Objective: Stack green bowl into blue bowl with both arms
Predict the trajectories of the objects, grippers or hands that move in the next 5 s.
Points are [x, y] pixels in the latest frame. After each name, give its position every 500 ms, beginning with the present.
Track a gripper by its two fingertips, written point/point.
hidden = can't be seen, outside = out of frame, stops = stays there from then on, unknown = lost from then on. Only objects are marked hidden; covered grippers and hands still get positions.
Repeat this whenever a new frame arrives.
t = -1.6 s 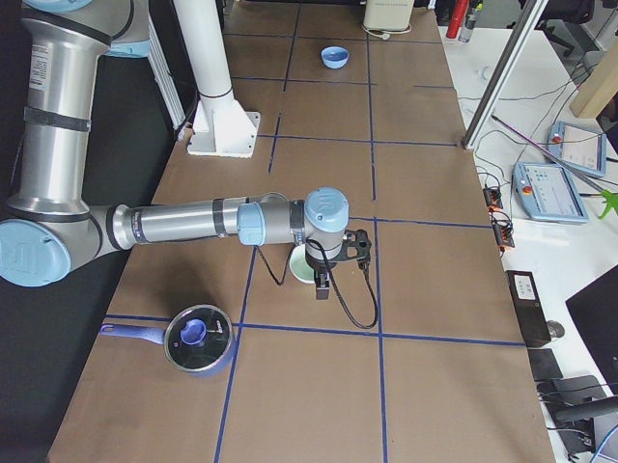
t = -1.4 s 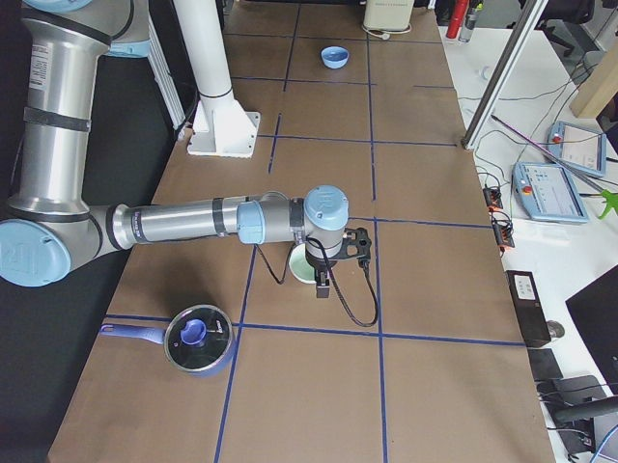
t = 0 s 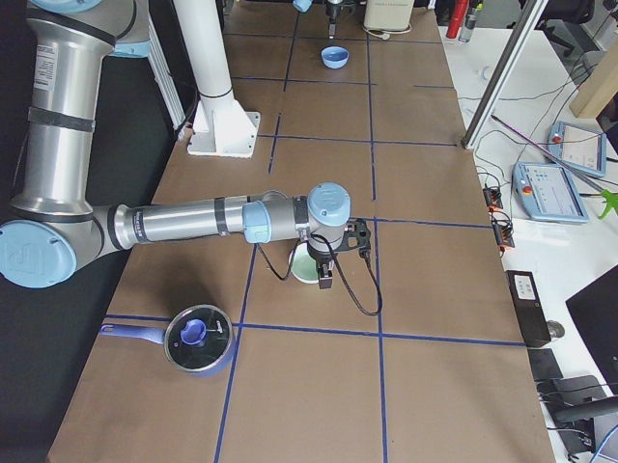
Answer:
blue bowl: [335, 57] [335, 62] [336, 67] [339, 90] [338, 110] [334, 123] [331, 132] stops
left gripper: [325, 288]/[325, 282] [325, 288]/[325, 281] [325, 287]/[325, 280] [326, 286]/[326, 279] [326, 285]/[326, 279] [326, 285]/[326, 278] [328, 282]/[328, 275] [330, 274]/[330, 267] [321, 282]/[321, 274] [313, 303]/[313, 293] [323, 253]/[323, 244]
right gripper: [331, 39]/[332, 35] [332, 50]/[333, 47] [334, 62]/[335, 59] [335, 87]/[336, 84] [334, 107]/[335, 104] [330, 118]/[330, 115] [329, 123]/[329, 120] [336, 110]/[334, 106] [343, 97]/[338, 94] stops

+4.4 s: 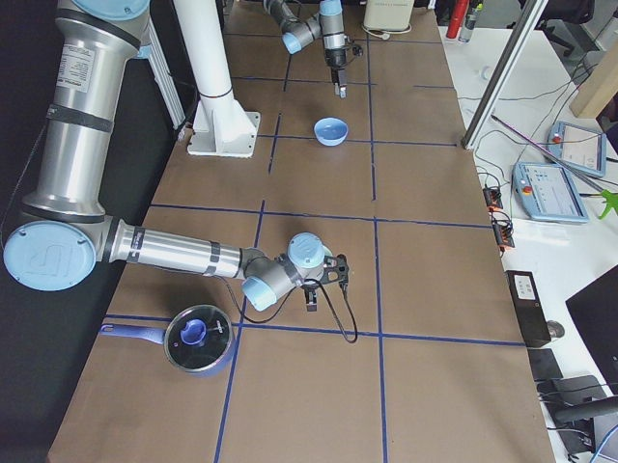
green bowl: hidden hidden hidden hidden [333, 116] [332, 123] [331, 130] stops
left gripper: [312, 311]/[312, 300] [321, 260]/[321, 251] [331, 209]/[331, 201] [330, 161]/[330, 154] [326, 128]/[327, 123] [326, 135]/[327, 129] [326, 142]/[328, 136] [332, 197]/[333, 191] [339, 252]/[338, 245] [343, 301]/[342, 293] [341, 308]/[340, 300]
right gripper: [344, 96]/[338, 94] [344, 95]/[338, 92] [345, 93]/[339, 91] [354, 77]/[346, 78] [363, 61]/[353, 65] [363, 61]/[353, 65] [363, 60]/[353, 64] [362, 47]/[354, 49] [362, 34]/[354, 35] [361, 23]/[354, 23] outside

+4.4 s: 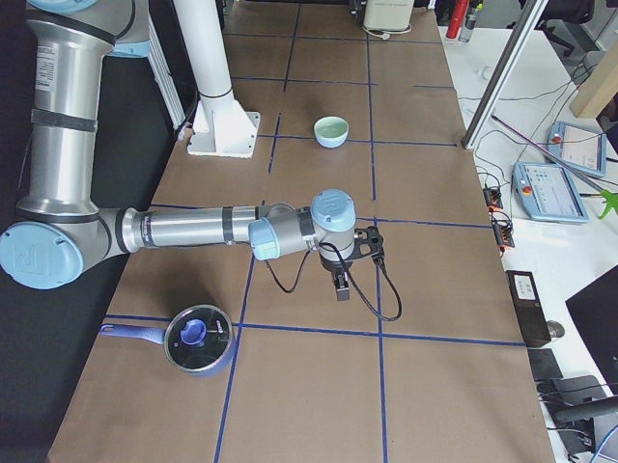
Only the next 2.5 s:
left gripper: [344, 300]/[342, 292] [342, 307]/[340, 299] [340, 314]/[338, 306] stops

